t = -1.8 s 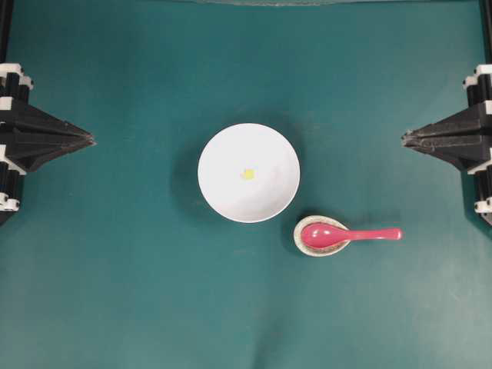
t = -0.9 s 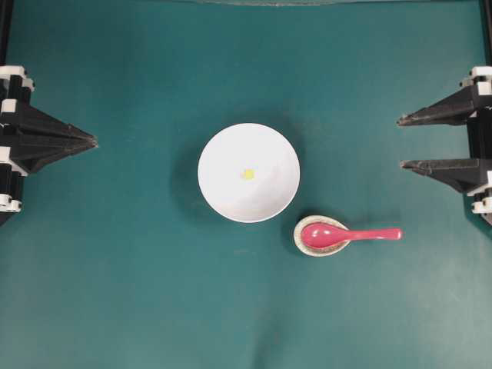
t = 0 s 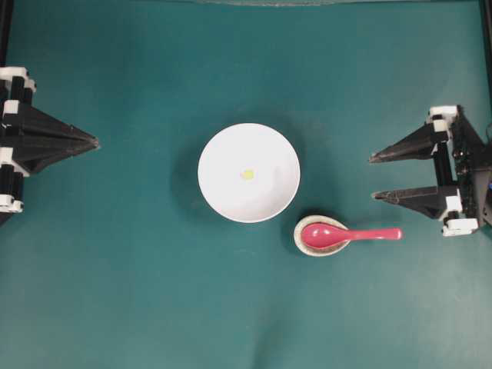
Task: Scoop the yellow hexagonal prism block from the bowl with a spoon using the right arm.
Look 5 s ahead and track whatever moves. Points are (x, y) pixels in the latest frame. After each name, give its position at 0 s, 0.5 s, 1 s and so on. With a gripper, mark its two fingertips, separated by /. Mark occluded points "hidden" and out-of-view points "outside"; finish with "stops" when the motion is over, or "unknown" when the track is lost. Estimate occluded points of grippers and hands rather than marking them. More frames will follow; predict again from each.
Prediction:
red spoon: (346, 235) (346, 235) (346, 235) (346, 235) (346, 235) (347, 236) (348, 236) (349, 237) (343, 207) (334, 169) (307, 166)
robot's right gripper: (385, 204)/(378, 149) (381, 234)/(373, 184) (374, 260)/(365, 212) (364, 260)/(358, 213) (362, 255)/(358, 209) (366, 253)/(363, 212) (367, 252)/(363, 214) (370, 250)/(365, 222) (374, 232)/(369, 201) (359, 176)/(360, 147) (327, 178)/(329, 151)

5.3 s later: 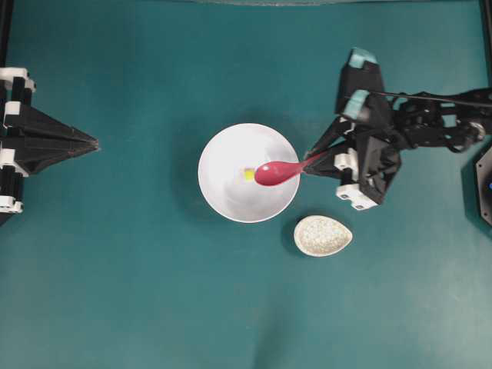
red spoon: (288, 169) (285, 171) (281, 172) (277, 173) (263, 172) (250, 166) (250, 161) (262, 161) (273, 165) (276, 161) (277, 151)
yellow hexagonal prism block: (248, 174) (248, 174) (248, 174) (244, 173) (232, 170) (223, 164) (227, 162) (234, 161) (241, 165) (242, 161) (244, 151)
robot's right gripper: (309, 175)/(313, 149) (294, 179)/(299, 154) (297, 181)/(303, 157) (291, 180)/(298, 157) (278, 178)/(285, 155) (265, 170)/(271, 147) (260, 167)/(267, 144) (274, 167)/(281, 143) (287, 175)/(292, 150) (290, 172)/(295, 146) (296, 161)/(301, 134)

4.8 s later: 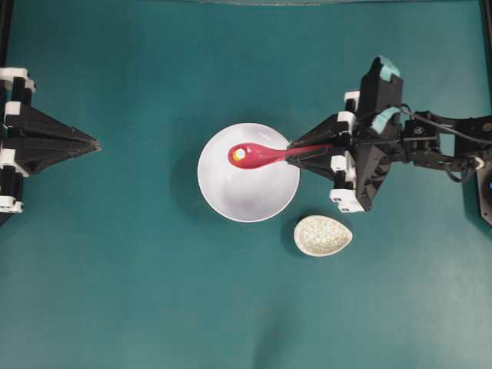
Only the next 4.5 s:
red spoon: (274, 155) (283, 145) (291, 138) (289, 137) (289, 138) (290, 141) stops
yellow hexagonal prism block: (239, 155) (252, 144) (261, 136) (260, 136) (259, 137) (261, 141) stops
robot's right gripper: (291, 166)/(296, 140) (309, 151)/(314, 122) (312, 151)/(316, 123) (311, 153)/(315, 124) (310, 151)/(314, 122) (311, 155)/(315, 126) stops

